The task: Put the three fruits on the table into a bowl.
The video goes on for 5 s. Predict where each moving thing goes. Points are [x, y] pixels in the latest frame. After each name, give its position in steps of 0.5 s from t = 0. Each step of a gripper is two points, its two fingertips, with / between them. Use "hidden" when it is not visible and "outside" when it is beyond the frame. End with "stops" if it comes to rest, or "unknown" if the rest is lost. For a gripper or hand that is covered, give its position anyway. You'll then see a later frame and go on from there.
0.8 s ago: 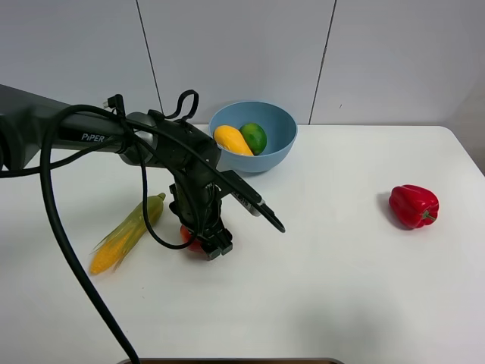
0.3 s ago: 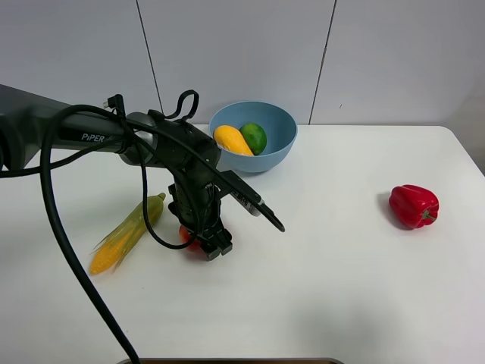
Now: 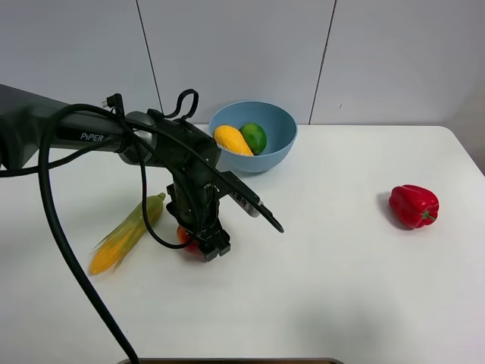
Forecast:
red apple: [194, 237] [207, 182] [234, 107] [243, 75] [251, 97] [255, 122] [259, 121] [259, 123] [260, 135] [268, 140] [269, 143]
black robot gripper: [209, 256]/[185, 226] [223, 204]/[200, 173] [249, 137]/[230, 100] [259, 106]/[243, 68] [263, 125]/[252, 91] [268, 147]/[256, 116] [271, 144]/[260, 114] [272, 141]/[258, 111] [271, 132]/[256, 103] [241, 86]/[229, 59] [147, 34]/[137, 8]

